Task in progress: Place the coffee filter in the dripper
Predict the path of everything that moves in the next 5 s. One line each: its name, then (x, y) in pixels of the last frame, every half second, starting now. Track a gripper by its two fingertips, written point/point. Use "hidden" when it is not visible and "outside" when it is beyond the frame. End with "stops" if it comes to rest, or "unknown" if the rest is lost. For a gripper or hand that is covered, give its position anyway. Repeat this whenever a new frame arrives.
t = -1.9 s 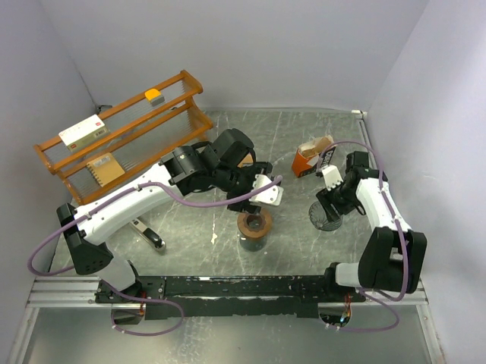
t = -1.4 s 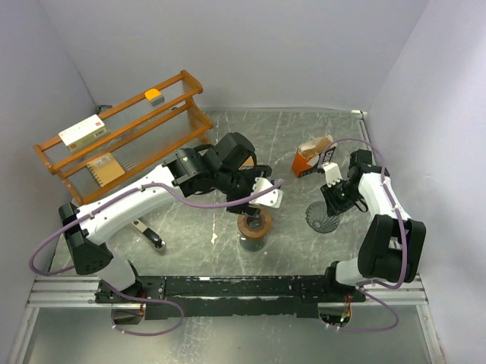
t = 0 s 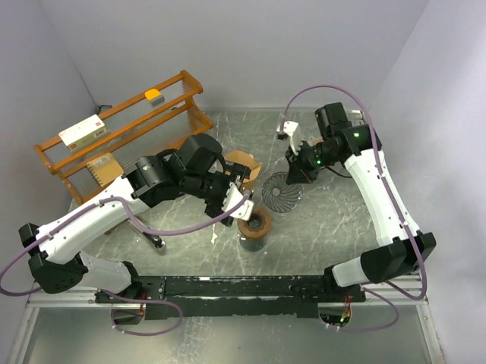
ribbed glass dripper: (282, 192) (268, 207) (261, 216) (260, 218) (260, 218) (259, 218) (259, 217) (258, 216) stops
robot's left gripper: (249, 180)/(238, 210) (246, 195)/(230, 220) (251, 205)/(236, 226) (253, 222)/(240, 235) (249, 225)/(245, 230) (250, 225)/(248, 228) (250, 226)/(249, 229) (250, 226)/(249, 228) (249, 226)/(248, 227) (249, 226)/(248, 228) (250, 215)/(244, 225)
robot's right gripper: (288, 182)/(288, 180) (266, 197)/(266, 196) (264, 206)/(264, 205) (262, 207)/(262, 206) (261, 207)/(262, 205) (263, 206)/(264, 202) (263, 205)/(264, 203) (262, 205)/(263, 202) (261, 204)/(262, 202) (260, 205)/(261, 202) (258, 196)/(261, 187)

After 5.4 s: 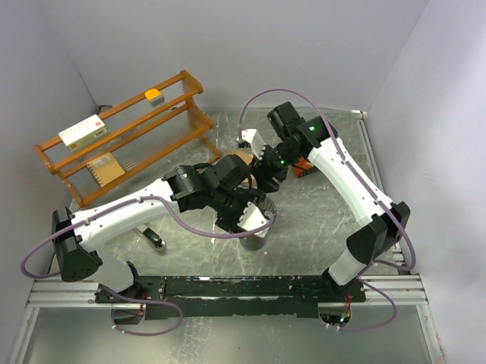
robot's left gripper: (254, 203)/(242, 226) (238, 179)/(232, 206) (225, 159)/(226, 187) (222, 160)/(223, 188) (221, 163)/(221, 190) stops
robot's right gripper: (260, 193)/(264, 180) (303, 150)/(314, 143) (317, 144)/(330, 140) (319, 145)/(330, 142) (322, 141)/(324, 141) (325, 132)/(327, 132) (322, 134)/(329, 133) (323, 139)/(325, 138) (321, 140)/(323, 139) (321, 137)/(325, 136) (320, 140)/(329, 138)

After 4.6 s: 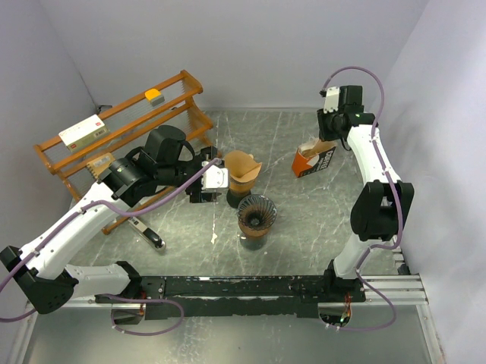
robot's left gripper: (221, 165)/(221, 192) (220, 165)/(220, 193) (220, 167)/(220, 194) (219, 166)/(219, 194) (219, 163)/(219, 193) (217, 162)/(218, 193) (215, 161)/(216, 192) (214, 157)/(217, 188) stops

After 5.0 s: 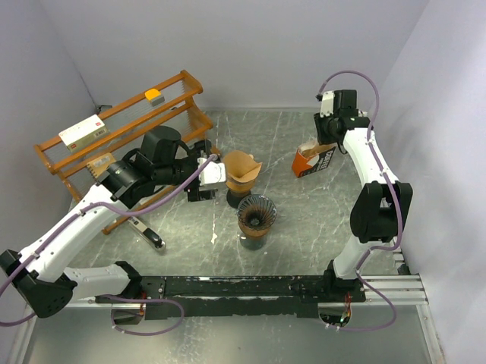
robot's right gripper: (319, 140)/(325, 139) (324, 143)/(330, 142) (325, 143)/(331, 142) (327, 143)/(334, 142) (325, 143)/(333, 142) (328, 140)/(329, 140) (325, 136)/(330, 135) (320, 140)/(327, 140) (320, 139)/(325, 138) stops

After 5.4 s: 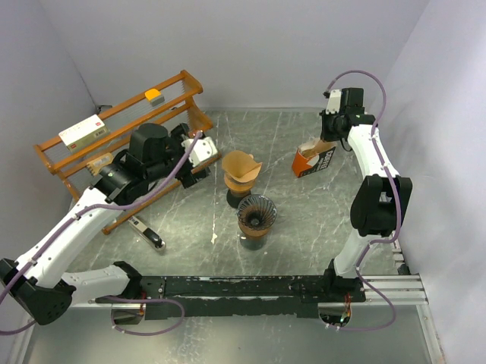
robot's left gripper: (190, 140)/(204, 167) (170, 131)/(192, 152) (168, 130)/(191, 151) stops
robot's right gripper: (322, 138)/(323, 138) (321, 138)/(322, 138) (323, 133)/(327, 133) (320, 139)/(326, 138) (323, 139)/(324, 139) (322, 138)/(327, 137) (319, 140)/(338, 138) (315, 154)/(333, 154) (322, 143)/(341, 145) (320, 145)/(335, 148) (322, 145)/(335, 148)

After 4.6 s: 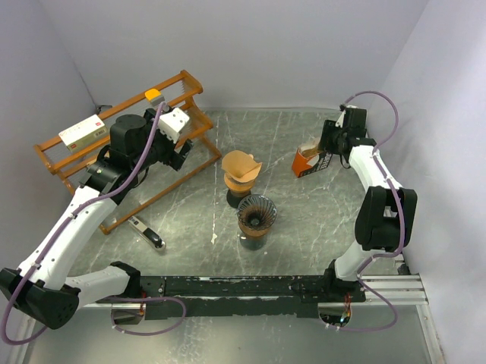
robot's left gripper: (164, 128)/(188, 147) (165, 130)/(188, 149) (166, 131)/(188, 150) (165, 130)/(188, 149) (165, 130)/(187, 149) (165, 130)/(187, 149) (164, 130)/(187, 149) (163, 131)/(186, 150) (147, 130)/(172, 143) (143, 131)/(168, 142) (142, 133)/(168, 144)
robot's right gripper: (320, 145)/(335, 148) (322, 146)/(335, 149) (323, 148)/(337, 151) (323, 152)/(330, 154) (325, 143)/(326, 143) (319, 149)/(323, 149) (318, 154)/(320, 154) (316, 152)/(324, 151) (318, 132)/(339, 128) (313, 129)/(337, 124) (303, 132)/(324, 125)

